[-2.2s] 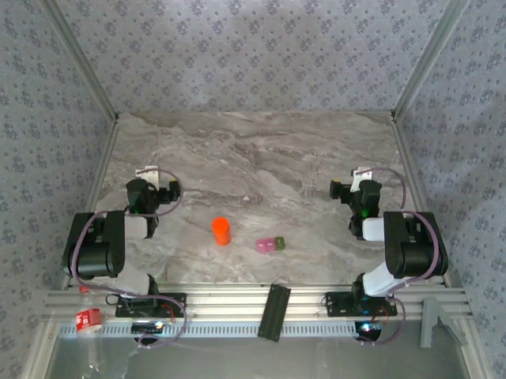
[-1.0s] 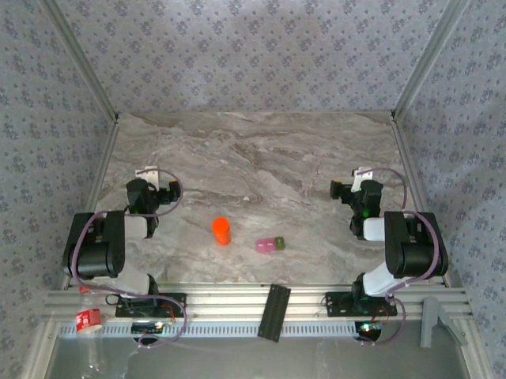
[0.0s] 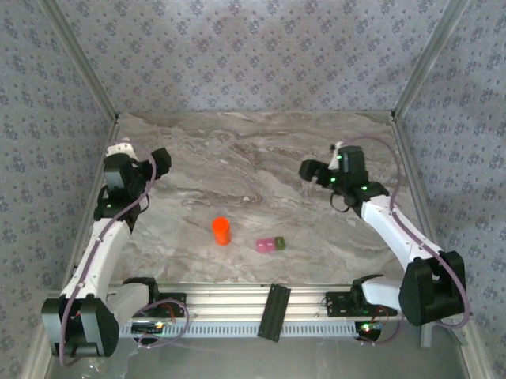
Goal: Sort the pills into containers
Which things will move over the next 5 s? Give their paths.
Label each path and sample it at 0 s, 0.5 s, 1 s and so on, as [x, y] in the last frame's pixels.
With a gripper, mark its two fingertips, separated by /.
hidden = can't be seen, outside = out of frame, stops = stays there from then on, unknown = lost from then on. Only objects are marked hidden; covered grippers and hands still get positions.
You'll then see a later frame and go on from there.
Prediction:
pink and green pill organizer: [270, 245] [270, 245] [270, 242] [270, 240] [270, 240] [270, 240] hidden hidden hidden [270, 179] [271, 179]
robot's left gripper: [136, 162]/[162, 151] [163, 170]/[188, 160] [163, 168]/[187, 158] [165, 168]/[189, 158] [167, 167]/[191, 157] [168, 167]/[192, 158] [168, 166]/[193, 156] [169, 166]/[193, 156] [191, 157]/[210, 145] [244, 167]/[261, 157] [257, 169]/[272, 156]
robot's right gripper: [304, 167]/[326, 174] [265, 241]/[291, 228] [272, 256]/[295, 240] [262, 233]/[287, 222] [257, 223]/[282, 214] [261, 241]/[284, 233] [264, 246]/[282, 240] [268, 245]/[278, 242] [271, 209]/[279, 207] [266, 192]/[273, 189] [266, 190]/[273, 187]

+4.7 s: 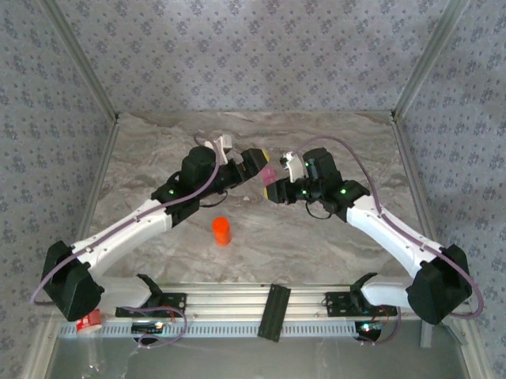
robot's left gripper: [251, 169]/[267, 157] [261, 170]/[275, 157] [263, 172]/[278, 159] [268, 171]/[282, 158] [270, 172]/[285, 159] [274, 175]/[289, 162] [267, 171]/[283, 159] [268, 173]/[284, 160] [272, 175]/[288, 162] [283, 167]/[298, 154] [272, 170]/[286, 161]

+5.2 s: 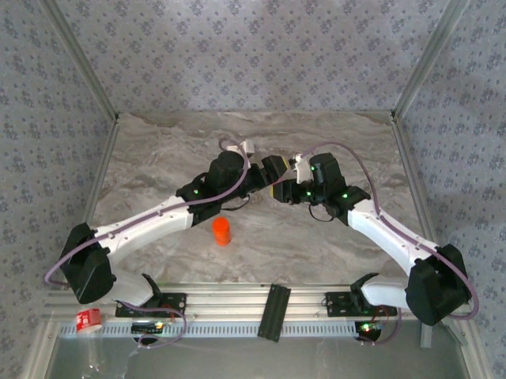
pink and green pill organizer: [278, 180] hidden hidden hidden [279, 182] [276, 189] [266, 204] [268, 210] [268, 210] [270, 209] [272, 208]
robot's left gripper: [271, 173]/[286, 164] [271, 174]/[286, 165] [272, 177]/[286, 167] [274, 177]/[289, 167] [280, 172]/[294, 161] [237, 151]/[252, 138] [194, 157]/[209, 141] [199, 160]/[214, 144] [203, 161]/[218, 145] [205, 162]/[220, 146] [211, 157]/[227, 142]
robot's right gripper: [272, 189]/[279, 188] [272, 190]/[279, 188] [273, 190]/[280, 189] [274, 191]/[281, 190] [274, 188]/[281, 187] [273, 198]/[280, 197] [266, 213]/[273, 209] [267, 222]/[275, 216] [263, 228]/[281, 214] [271, 223]/[291, 211] [277, 216]/[297, 206]

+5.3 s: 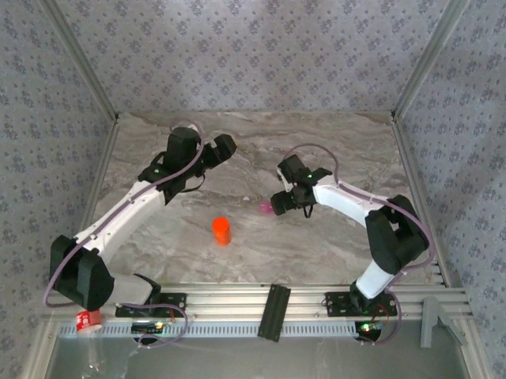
robot's left gripper: [213, 156]/[232, 143] [233, 176]/[256, 185] [242, 192]/[259, 205] [244, 196]/[260, 210] [244, 199]/[261, 212] [247, 200]/[263, 213] [246, 193]/[263, 206] [247, 183]/[265, 195] [243, 180]/[261, 190] [245, 183]/[263, 193] [240, 159]/[266, 168]
robot's right gripper: [279, 207]/[301, 199] [287, 199]/[309, 201] [281, 199]/[303, 202] [281, 203]/[302, 205] [282, 205]/[304, 207] [280, 205]/[302, 206] [279, 204]/[301, 206] stops

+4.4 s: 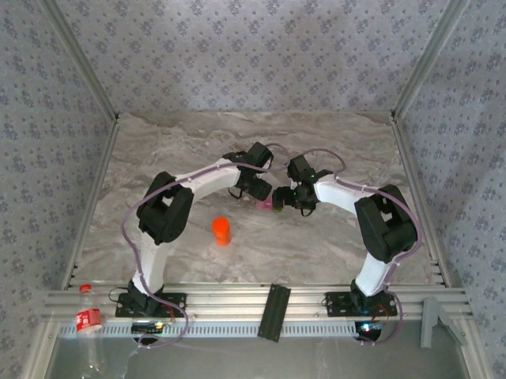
robot's left gripper: [244, 183]/[262, 193] [243, 167]/[267, 176] [211, 159]/[239, 162] [189, 163]/[217, 161] [189, 165]/[217, 162] [189, 164]/[217, 161] [191, 164]/[218, 160] [183, 165]/[210, 159] [156, 170]/[183, 156] [137, 190]/[161, 170] [139, 197]/[161, 174]
robot's right gripper: [278, 204]/[299, 205] [278, 202]/[300, 203] [272, 198]/[298, 196] [254, 199]/[280, 194] [258, 202]/[284, 197] [262, 206]/[288, 201] [264, 204]/[290, 199] [257, 194]/[284, 189] [233, 193]/[261, 183] [215, 213]/[239, 198] [214, 232]/[236, 217]

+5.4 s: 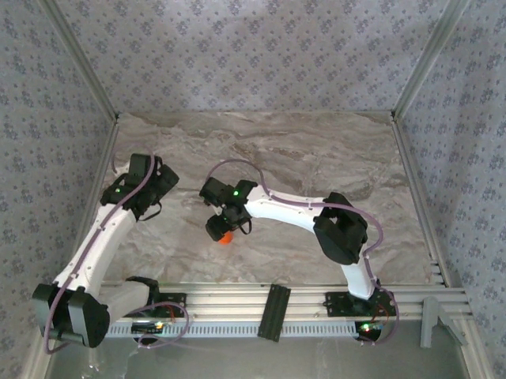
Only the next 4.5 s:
orange pill bottle: [223, 231] [240, 203] [262, 159] [263, 145] [248, 155] [247, 159] [248, 160] [250, 162] stops
robot's left gripper: [146, 198]/[168, 177] [158, 192]/[180, 175] [204, 161]/[228, 167] [235, 151]/[251, 170] [241, 150]/[254, 171] [250, 149]/[260, 167] [253, 151]/[262, 170] [251, 155]/[261, 172] [252, 157]/[261, 172] [255, 160]/[262, 173]
robot's right gripper: [217, 234]/[233, 223] [224, 222]/[236, 215] [274, 141]/[287, 141] [264, 140]/[275, 142] [247, 151]/[258, 151] [244, 158]/[256, 158] [245, 159]/[257, 159] stops

